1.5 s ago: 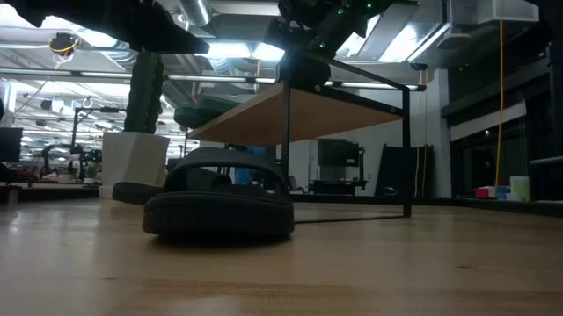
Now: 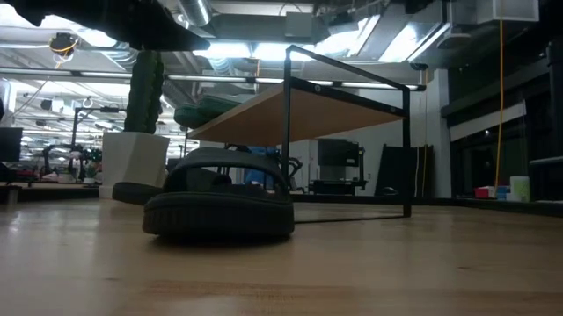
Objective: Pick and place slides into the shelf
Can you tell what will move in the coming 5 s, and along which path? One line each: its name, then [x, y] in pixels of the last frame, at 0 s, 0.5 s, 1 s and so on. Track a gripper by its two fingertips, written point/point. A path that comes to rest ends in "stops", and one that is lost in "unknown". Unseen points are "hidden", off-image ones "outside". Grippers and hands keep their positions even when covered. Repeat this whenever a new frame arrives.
robot's left gripper: [210, 47]/[209, 47] [210, 47]/[209, 47] [210, 47]/[209, 47] [210, 47]/[209, 47] [200, 24]/[196, 21] [186, 13]/[181, 9] outside [205, 24]/[203, 20] [228, 48]/[226, 45] [231, 47]/[230, 44] [235, 53]/[234, 50]

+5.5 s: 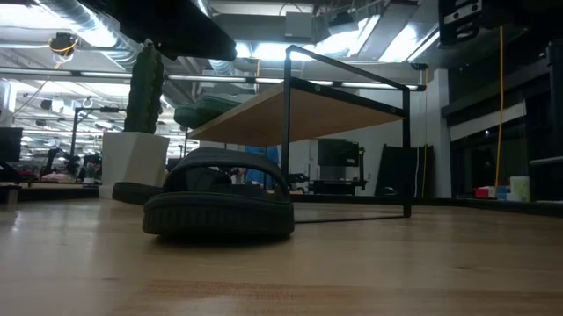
black slide sandal: [218, 196] [218, 196] [218, 196] [219, 197] [219, 197] [222, 198] [222, 202] [228, 184] [243, 128] [247, 65] [251, 3]
robot's left gripper: [237, 56]/[236, 50] [236, 57]/[234, 48] [218, 100]/[209, 87] [217, 132]/[209, 121] [222, 157]/[215, 147] [207, 159]/[202, 140] [212, 165]/[210, 150] [216, 145]/[215, 141] [225, 77]/[225, 76] outside outside

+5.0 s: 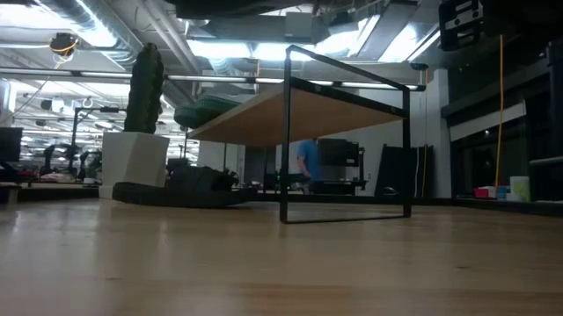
black slide sandal: [251, 3] [283, 26] [290, 50] [288, 61] [289, 68] [289, 80] [298, 80] [299, 80] [298, 80] stops
robot's left gripper: outside outside [300, 20]/[300, 20] [299, 28]/[300, 28] [298, 38]/[299, 37] [297, 52]/[298, 51] [306, 57]/[310, 50] [304, 60]/[314, 45] [299, 55]/[309, 41] [292, 62]/[302, 50] [287, 66]/[298, 56]

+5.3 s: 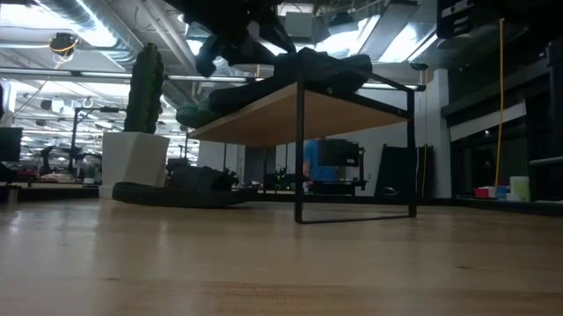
robot's left gripper: [282, 62]/[294, 53] [273, 49]/[284, 41] [273, 39]/[281, 41] [274, 27]/[278, 35] [274, 63]/[273, 75] [283, 66]/[281, 78] [295, 59]/[292, 71] [297, 52]/[296, 57] [291, 51]/[291, 51] [287, 46]/[287, 46] [308, 54]/[308, 54]

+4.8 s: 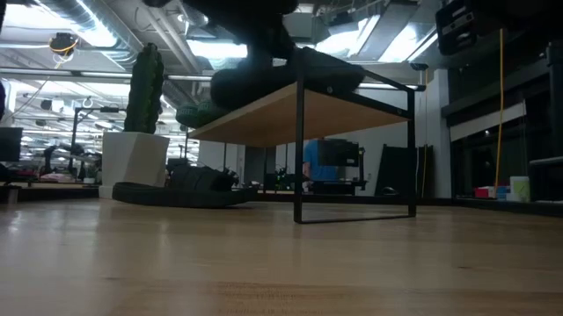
black slide sandal: [287, 78] [289, 75] [289, 78] [281, 83] [273, 88] [268, 92] stops
robot's left gripper: [297, 55]/[297, 55] [302, 56]/[302, 56] [302, 59]/[302, 59] [296, 61]/[296, 61] [290, 69]/[290, 69] [292, 71]/[291, 74] [294, 74]/[294, 77] [293, 72]/[293, 79] [292, 69]/[291, 86] [288, 67]/[288, 83] [287, 62]/[287, 79]
robot's right gripper: outside [460, 9]/[460, 10] stops

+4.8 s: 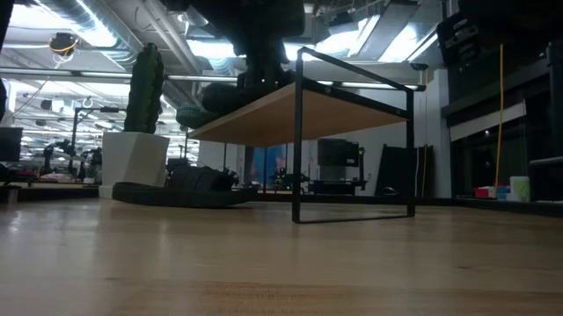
robot's left gripper: [286, 62]/[286, 79] [288, 62]/[288, 79] [288, 69]/[287, 86] [277, 58]/[275, 76] [266, 21]/[265, 41] outside/[256, 2] [237, 12]/[243, 21] [197, 49]/[208, 55] [197, 57]/[207, 63] [197, 58]/[207, 64] [197, 62]/[207, 68]
robot's right gripper: [463, 7]/[462, 7] [463, 7]/[462, 7] [463, 7]/[462, 7] [463, 7]/[462, 8] [463, 7]/[462, 8] [464, 6]/[461, 8] outside [365, 5]/[365, 5] [344, 78]/[344, 78] [342, 111]/[342, 112] [339, 121]/[339, 121]

